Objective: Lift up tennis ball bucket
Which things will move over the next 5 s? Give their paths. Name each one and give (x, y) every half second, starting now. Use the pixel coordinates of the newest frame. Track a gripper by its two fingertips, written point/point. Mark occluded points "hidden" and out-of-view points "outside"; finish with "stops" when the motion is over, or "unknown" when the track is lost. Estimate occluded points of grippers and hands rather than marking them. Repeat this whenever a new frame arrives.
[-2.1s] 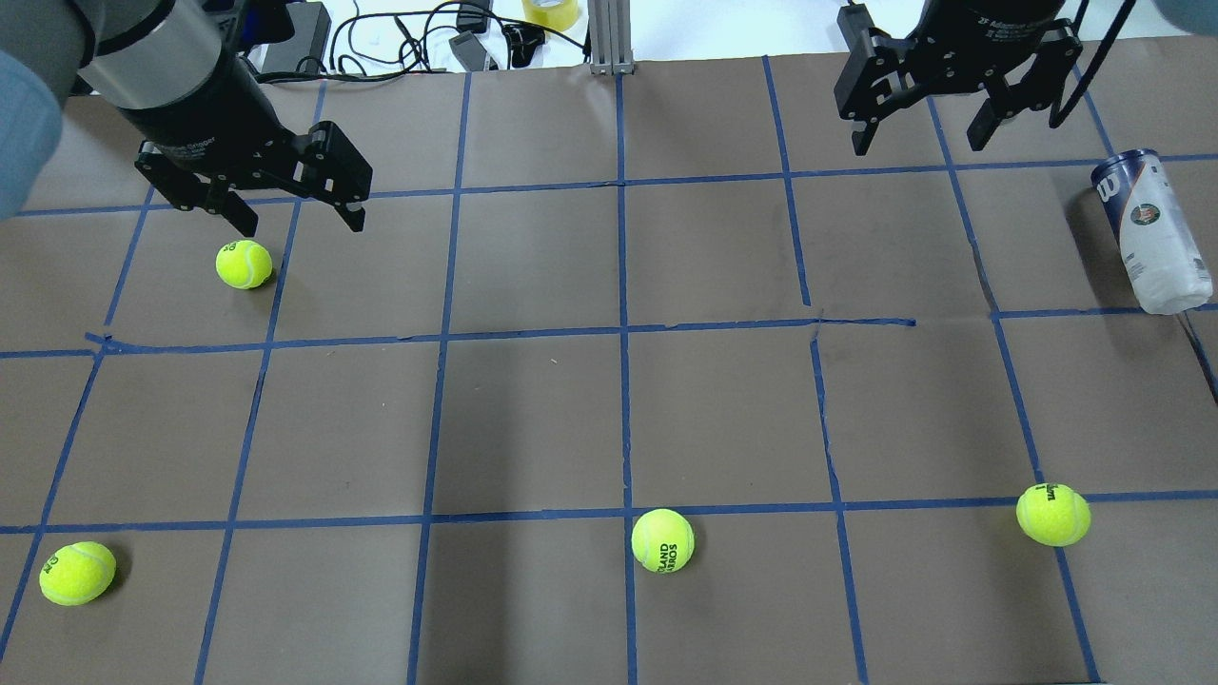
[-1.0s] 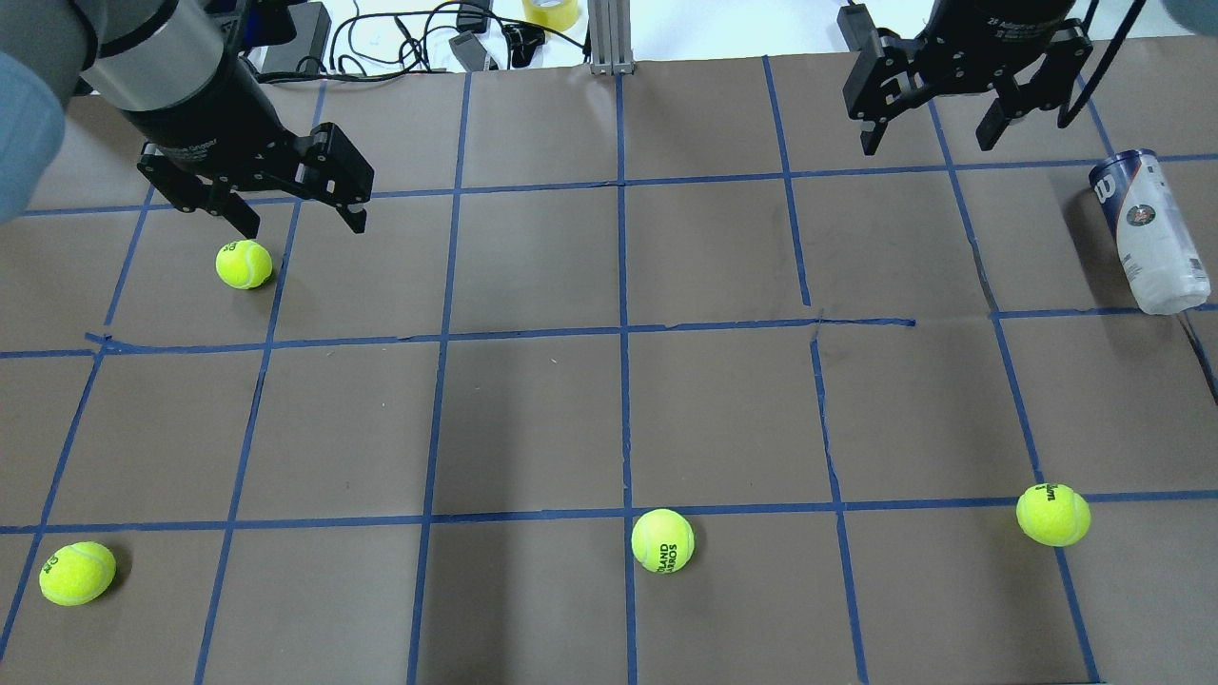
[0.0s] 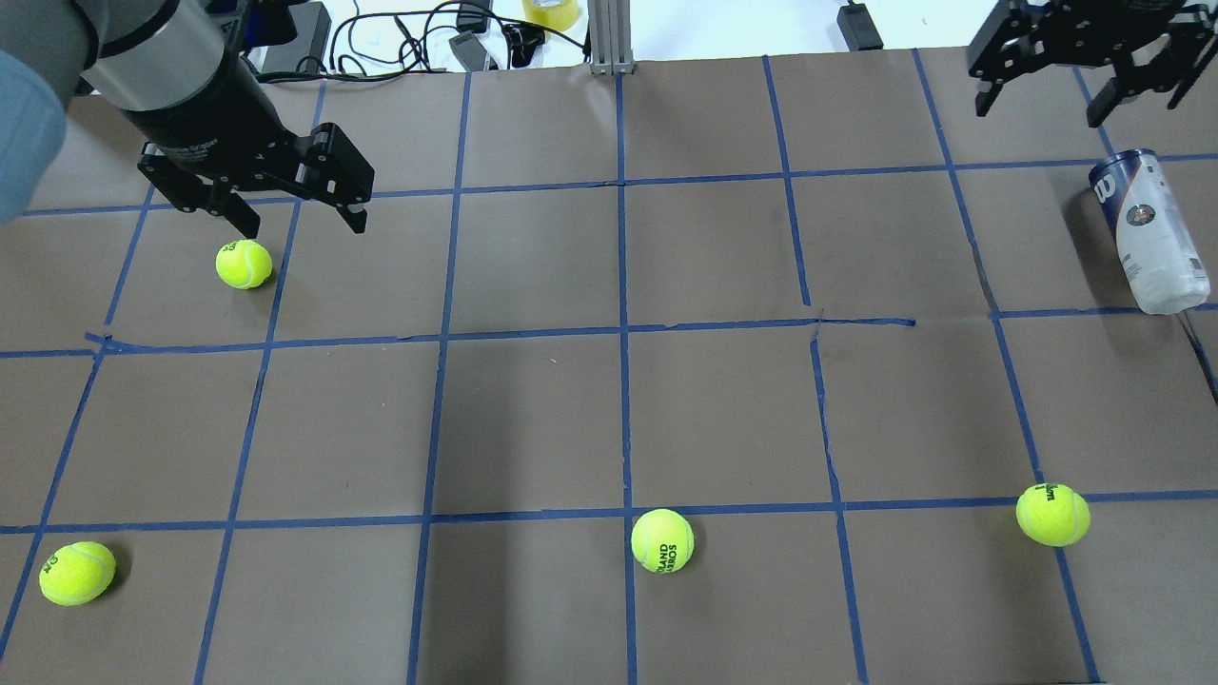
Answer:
white and blue tennis ball can: (1149, 232) (1149, 232) (1149, 231) (1147, 221) (1144, 211) (1090, 201) (919, 194) (748, 186) (635, 190) (573, 204) (540, 219)
robot's left gripper: (262, 232)/(359, 226) (261, 233)/(359, 227) (262, 234)/(359, 229) (262, 234)/(359, 228) (261, 233)/(359, 227) (260, 233)/(358, 228) (245, 233)/(344, 230) (227, 225)/(328, 220) stops
robot's right gripper: (988, 108)/(1091, 118) (1086, 125)/(1177, 130) (1123, 187)/(1199, 184) (1107, 227)/(1176, 223) (1113, 241)/(1171, 235) (1078, 197)/(1132, 183) (920, 173)/(949, 136) (734, 185)/(731, 136) (638, 204)/(624, 156) (568, 222)/(558, 175) (554, 240)/(540, 185)

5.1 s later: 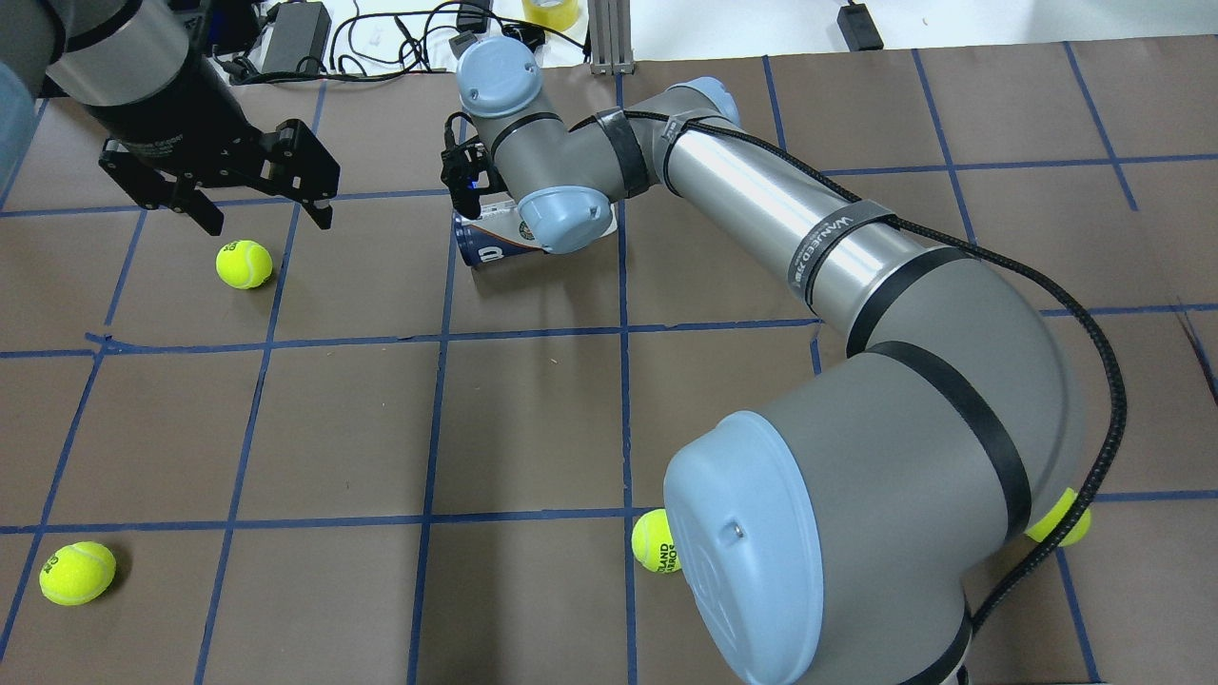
white and blue tennis ball can: (537, 223) (537, 223) (537, 223) (537, 223) (537, 223) (537, 223) (537, 223) (537, 223) (535, 222) (526, 219) (508, 192)
robot's left gripper: (225, 228)/(324, 221) (211, 221)/(307, 205) (251, 197)/(335, 175) (328, 178)/(395, 150) (384, 199)/(440, 170) (420, 217)/(468, 187) (440, 231)/(484, 200) (453, 235)/(495, 201) (466, 237)/(503, 201) (486, 220)/(494, 212) (475, 174)/(477, 172)
robot's right gripper: (556, 240)/(541, 184) (634, 193)/(623, 133) (777, 185)/(786, 119) (843, 164)/(907, 106) (836, 115)/(933, 90) (814, 146)/(913, 136) (813, 160)/(913, 152) stops

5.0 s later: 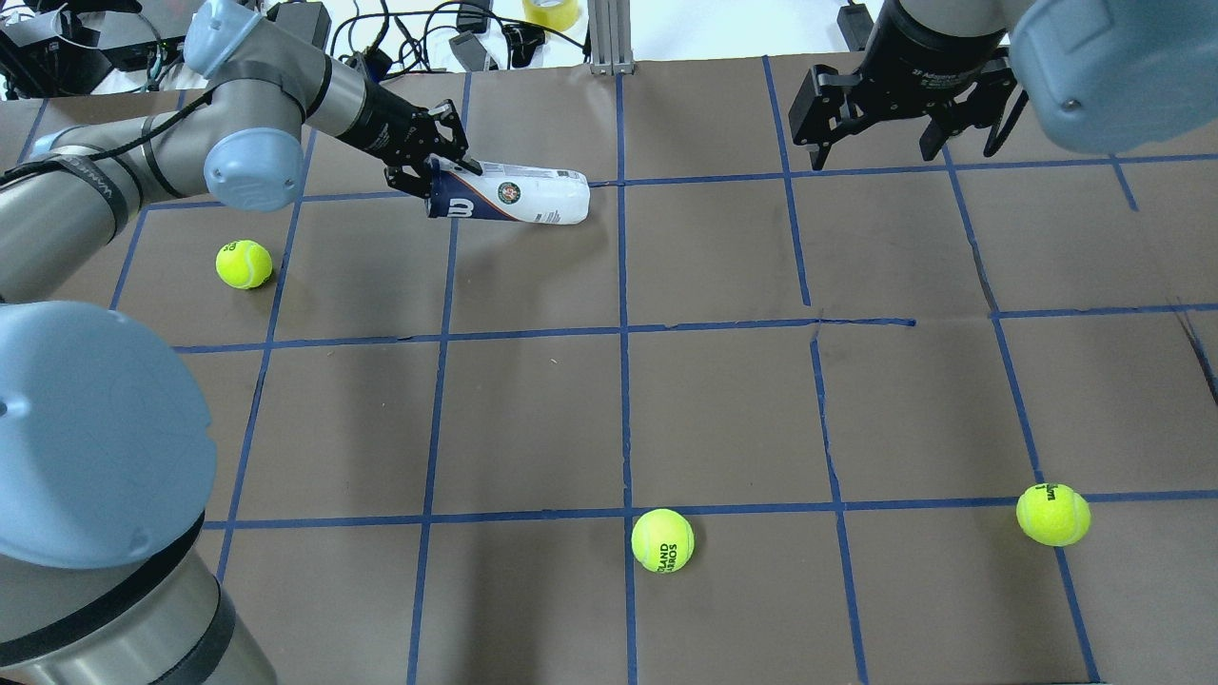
robot's left gripper: (476, 176)/(477, 174) (487, 143)/(487, 143) (500, 146)/(500, 146) (514, 165)/(514, 165) (535, 170)/(535, 170) (532, 186)/(558, 184) (486, 158)/(562, 153) (450, 124)/(535, 119) (323, 125)/(419, 118) (236, 177)/(337, 165) (231, 221)/(333, 209)

